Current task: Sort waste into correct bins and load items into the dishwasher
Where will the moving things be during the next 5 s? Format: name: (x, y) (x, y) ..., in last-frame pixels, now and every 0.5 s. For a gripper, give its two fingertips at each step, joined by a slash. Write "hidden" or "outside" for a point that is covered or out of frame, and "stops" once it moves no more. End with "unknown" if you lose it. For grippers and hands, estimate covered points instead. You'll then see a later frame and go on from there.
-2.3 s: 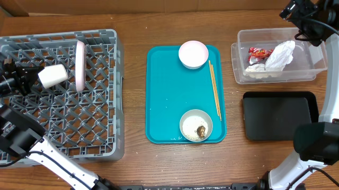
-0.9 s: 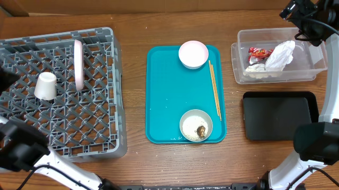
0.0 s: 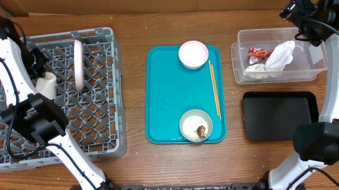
robot's left gripper: (45, 76)/(45, 76) (39, 87)/(39, 87) (14, 78)/(14, 77) (81, 53)/(100, 42) (123, 91)/(125, 91) (131, 116)/(131, 116) (118, 123)/(118, 123) (113, 121)/(113, 121) (129, 86)/(129, 86) (177, 49)/(193, 54) (195, 52)/(209, 64)

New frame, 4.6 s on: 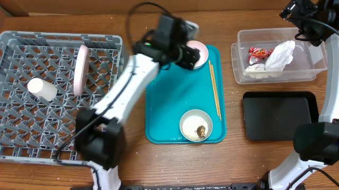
pink bowl: (193, 54) (193, 54) hidden hidden hidden hidden (43, 32) (55, 38) (53, 42) (48, 50) (48, 54)
robot's left gripper: (184, 52)/(200, 59) (197, 46)/(210, 58) (196, 61)/(205, 69) (199, 63)/(199, 63) (158, 7)/(159, 7) (35, 11)/(36, 11) (42, 21)/(42, 21) (51, 26)/(51, 26) (45, 32)/(44, 32) (34, 49)/(32, 44) (20, 58)/(20, 58)

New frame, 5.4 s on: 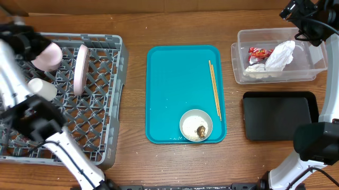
robot's left gripper: (53, 42)/(53, 42) (41, 50)/(41, 50) (43, 53)/(43, 53) (35, 57)/(35, 57) (15, 42)/(16, 41) (79, 27)/(87, 6) (139, 52)/(171, 48) (149, 49)/(180, 43) (182, 53)/(203, 49) (204, 67)/(220, 67) (201, 75)/(213, 73)
robot's right gripper: (281, 13)/(304, 32) (281, 13)/(304, 32) (281, 13)/(304, 32) (281, 13)/(304, 32) (281, 13)/(304, 32) (281, 13)/(304, 32) (281, 13)/(304, 32) (281, 13)/(304, 32) (277, 13)/(298, 31) (275, 12)/(296, 31) (275, 12)/(296, 31)

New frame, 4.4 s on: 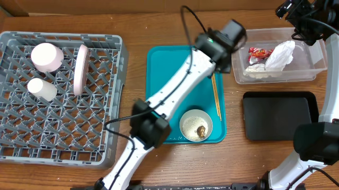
wooden chopstick: (214, 88) (214, 88) (214, 88) (213, 88) (208, 89) (163, 59) (122, 63) (107, 72) (109, 81) (108, 89) hidden
robot's left gripper: (203, 64)/(221, 63) (201, 73)/(214, 72) (203, 74)/(215, 72) (202, 77)/(212, 76) (206, 77)/(207, 77) (160, 41)/(160, 41) (112, 50)/(112, 50) (113, 59)/(113, 59) (106, 63)/(110, 64) (104, 57)/(120, 57) (166, 35)/(180, 29)

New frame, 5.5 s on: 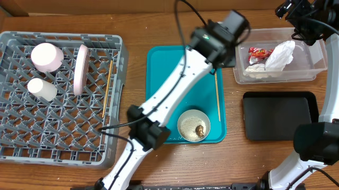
wooden chopstick: (217, 93) (217, 93) (217, 93) (215, 94) (203, 76) (170, 54) (124, 69) (105, 82) (107, 87) stops
robot's left gripper: (211, 61)/(226, 59) (211, 72)/(221, 72) (211, 74)/(220, 74) (213, 79)/(216, 79) (207, 71)/(207, 71) (146, 27)/(146, 27) (110, 50)/(110, 50) (110, 65)/(111, 65) (110, 63)/(118, 64) (94, 29)/(122, 27) outside/(15, 65)

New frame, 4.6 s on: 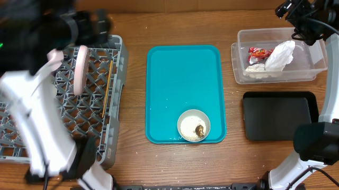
white bowl with rice and food scraps: (194, 126) (194, 126) (194, 126) (194, 126) (194, 126) (200, 123) (231, 111) (262, 99) (274, 96) (274, 99) (274, 101)
robot's left gripper: (74, 30)/(108, 25) outside/(16, 71) (7, 104)/(27, 73) stops
robot's right gripper: (275, 12)/(296, 31) (267, 18)/(287, 37) (180, 79)/(206, 81) (167, 119)/(192, 122) (169, 123)/(184, 127) (178, 125)/(181, 126) (186, 122)/(186, 122) (236, 92)/(236, 92) (278, 85)/(278, 85) (271, 88)/(271, 88) (277, 86)/(277, 86)

